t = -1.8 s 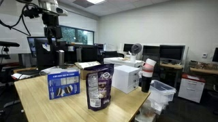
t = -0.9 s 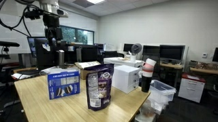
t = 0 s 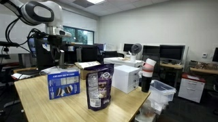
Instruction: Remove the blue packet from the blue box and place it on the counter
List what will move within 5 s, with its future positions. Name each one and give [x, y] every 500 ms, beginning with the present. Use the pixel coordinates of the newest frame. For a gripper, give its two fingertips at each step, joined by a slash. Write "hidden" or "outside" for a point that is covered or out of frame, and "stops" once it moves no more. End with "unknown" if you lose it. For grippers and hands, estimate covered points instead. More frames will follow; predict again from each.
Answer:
blue Oreo box: [64, 84] [64, 84] [64, 84] [64, 84] [64, 84] [64, 84] [63, 84] [63, 84] [61, 85] [60, 85] [50, 84]
black robot gripper: [54, 65]/[61, 63] [52, 70]/[58, 68] [50, 73]/[57, 70] [56, 71]/[61, 69] [61, 71]/[66, 69] [61, 74]/[65, 72] [59, 75]/[63, 73] [58, 75]/[63, 73] [56, 77]/[61, 75] [54, 78]/[59, 76] [44, 79]/[50, 77]

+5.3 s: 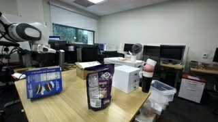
blue Oreo box: [44, 83] [53, 82] [53, 82] [53, 82] [53, 82] [53, 82] [53, 82] [53, 82] [53, 82] [50, 83] [46, 84]
black robot gripper: [38, 79]/[44, 78] [64, 63]/[70, 62] [54, 61]/[60, 60] [48, 61]/[54, 60] [46, 67]/[54, 66] [45, 72]/[53, 72] [45, 75]/[53, 75] [45, 76]/[53, 76] [46, 78]/[54, 78] [44, 79]/[52, 79] [42, 82]/[49, 82]

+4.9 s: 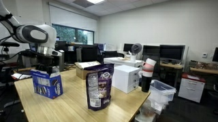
blue Oreo box: [47, 84] [45, 84] [43, 83] [41, 81] [37, 80] [29, 80] [41, 79] [45, 78] stops
black robot gripper: [42, 81]/[49, 81] [41, 83]/[48, 83] [37, 82]/[45, 82] [34, 80]/[42, 81] [29, 79]/[37, 79] [23, 75]/[29, 74] [45, 63]/[52, 63] [53, 56]/[61, 56] [50, 55]/[58, 55] [43, 57]/[53, 58] [39, 60]/[48, 61]

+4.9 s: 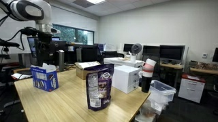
blue Oreo box: [45, 78] [45, 78] [45, 78] [45, 78] [45, 78] [45, 78] [45, 78] [45, 78] [42, 78] stops
black robot gripper: [40, 58]/[49, 59] [36, 65]/[45, 66] [36, 67]/[44, 68] [37, 69]/[45, 70] [37, 72]/[45, 72] [38, 75]/[45, 76] [39, 78]/[45, 79] [39, 80]/[43, 80] [37, 77]/[40, 77] [36, 72]/[38, 72] [36, 65]/[38, 66]

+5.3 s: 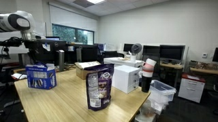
blue snack packet: [38, 67] [38, 67] [37, 66] [36, 66] [39, 71] [42, 76] [43, 81] [43, 85] [43, 89] stops
black robot gripper: [35, 62]/[37, 62] [33, 61]/[35, 62] [32, 61]/[34, 61] [31, 61]/[33, 61] [34, 65]/[36, 65] [38, 70]/[40, 70] [37, 70]/[41, 69] [31, 64]/[39, 64] [26, 58]/[37, 58] [25, 59]/[38, 58] [26, 61]/[39, 61]

